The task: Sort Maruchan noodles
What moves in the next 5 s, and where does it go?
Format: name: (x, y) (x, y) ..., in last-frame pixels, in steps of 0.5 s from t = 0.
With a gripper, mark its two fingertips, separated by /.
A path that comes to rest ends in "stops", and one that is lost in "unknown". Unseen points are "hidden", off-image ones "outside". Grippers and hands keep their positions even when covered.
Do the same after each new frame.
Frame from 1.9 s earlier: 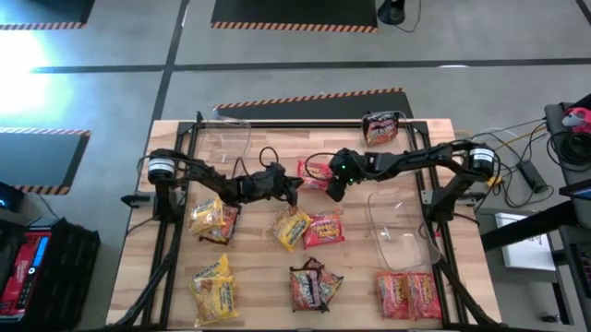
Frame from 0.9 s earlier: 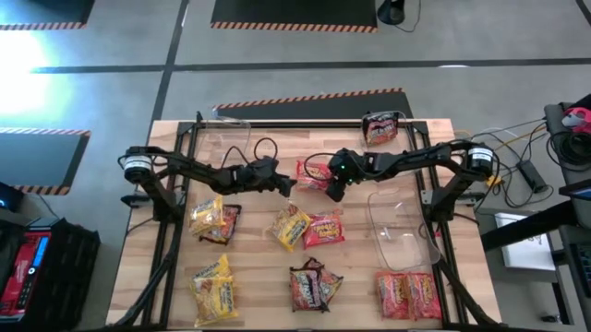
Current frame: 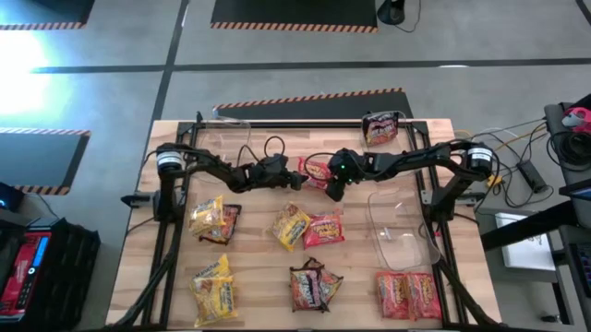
pink noodle packet: (316, 173) (319, 172) (318, 172) (317, 172) (320, 172) (323, 178) (324, 184) (324, 186) (324, 186) (319, 184) (315, 184)
robot's left gripper: (302, 177)/(309, 178) (307, 176)/(311, 177) (307, 182)/(310, 183) (308, 178)/(312, 179) (308, 177)/(310, 178) (310, 176)/(310, 177) (312, 183)/(312, 183) stops
robot's right gripper: (333, 189)/(337, 183) (334, 187)/(336, 181) (333, 186)/(336, 180) (333, 185)/(336, 179) (331, 182)/(334, 175) (334, 176)/(337, 169) (338, 178)/(342, 172) (337, 192)/(340, 186) (343, 197)/(345, 193) (333, 192)/(335, 189) (331, 186)/(332, 183)

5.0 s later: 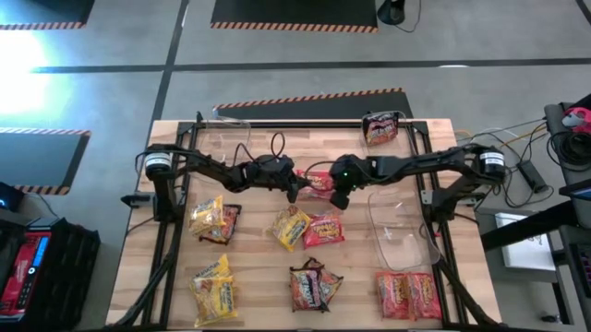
robot's left gripper: (310, 183)/(310, 183) (310, 183)/(310, 183) (310, 183)/(310, 183) (294, 178)/(297, 182) (291, 182)/(298, 186) (293, 182)/(299, 186) (285, 185)/(292, 189) (288, 186)/(296, 189) (297, 184)/(304, 187) stops

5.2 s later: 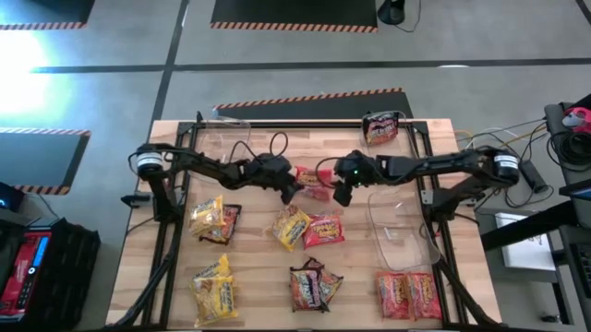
pink noodle packet: (312, 183) (314, 183) (314, 185) (313, 187) (316, 185) (322, 179) (329, 174) (342, 176) (365, 189) (388, 201) (394, 208)
robot's left gripper: (301, 180)/(303, 186) (301, 178)/(302, 185) (303, 181)/(303, 189) (303, 183)/(303, 191) (304, 183)/(304, 191) (306, 180)/(308, 189) (301, 172)/(305, 184) (287, 163)/(295, 171) stops
robot's right gripper: (331, 183)/(334, 175) (332, 186)/(335, 177) (326, 182)/(329, 173) (321, 188)/(323, 179) (320, 190)/(321, 182) (321, 189)/(322, 183) (336, 176)/(337, 170) (360, 183)/(361, 177) (390, 198)/(390, 191) (405, 208)/(405, 201) (403, 210)/(403, 203)

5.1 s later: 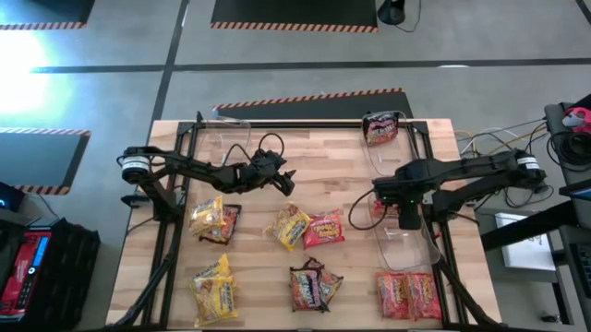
robot's left gripper: (287, 162)/(295, 170) (287, 162)/(295, 170) (287, 164)/(295, 172) (291, 165)/(298, 173) (296, 185)/(300, 195) (283, 204)/(287, 215) (270, 223)/(276, 232) (272, 227)/(278, 237) (272, 226)/(278, 236) (272, 224)/(279, 234) (275, 220)/(282, 230)
robot's right gripper: (402, 211)/(401, 204) (392, 211)/(391, 204) (393, 203)/(393, 194) (376, 199)/(378, 189) (333, 201)/(337, 194) (313, 220)/(316, 212) (312, 222)/(315, 214) (310, 216)/(312, 207) (309, 213)/(312, 205) (308, 214)/(312, 205) (304, 216)/(308, 208)

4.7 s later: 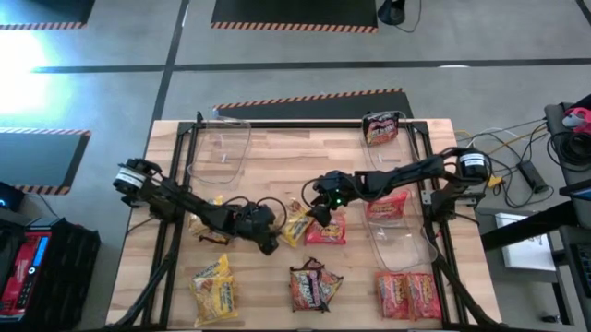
yellow noodle packet: (295, 222) (296, 219) (296, 217) (296, 216) (302, 210) (310, 208) (317, 203) (317, 200) (314, 198) (310, 197) (306, 198)
pink noodle packet: (326, 229) (328, 229) (328, 229) (328, 229) (328, 229) (334, 228) (337, 226) stops
robot's left gripper: (273, 223)/(279, 233) (276, 219)/(282, 229) (277, 214)/(284, 224) (279, 214)/(286, 224) (282, 206)/(288, 218) (284, 202)/(289, 215) (292, 196)/(298, 211) (301, 192)/(307, 208) (303, 190)/(308, 206) (304, 185)/(309, 201) (304, 190)/(309, 205)
robot's right gripper: (306, 213)/(310, 204) (304, 216)/(307, 208) (303, 215)/(306, 209) (303, 213)/(305, 210) (309, 205)/(310, 202) (318, 203)/(318, 200) (327, 200)/(326, 195) (330, 197)/(329, 193) (326, 195)/(324, 191) (318, 198)/(315, 194) (314, 196)/(312, 192)

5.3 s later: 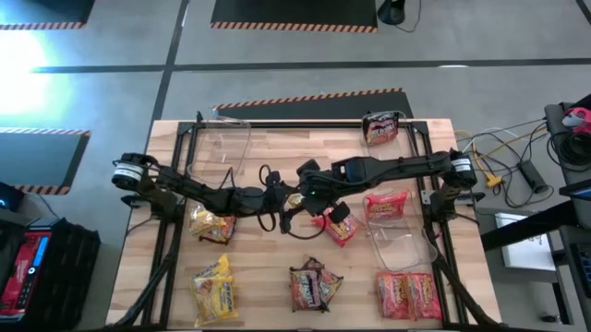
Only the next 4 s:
yellow noodle packet: (304, 198) (305, 195) (306, 192) (307, 188) (300, 173) (284, 171) (292, 177) (296, 182) (297, 184)
robot's left gripper: (305, 191)/(308, 204) (306, 197)/(308, 203) (306, 197)/(308, 204) (305, 182)/(307, 189) (295, 166)/(298, 172) (276, 167)/(278, 175) (284, 175)/(286, 182) (287, 178)/(289, 186) (287, 179)/(289, 188)
robot's right gripper: (312, 198)/(310, 194) (313, 198)/(310, 195) (318, 194)/(315, 188) (337, 190)/(338, 184) (332, 181)/(334, 175) (321, 190)/(321, 181) (305, 188)/(307, 173) (302, 192)/(301, 176) (301, 192)/(299, 179)

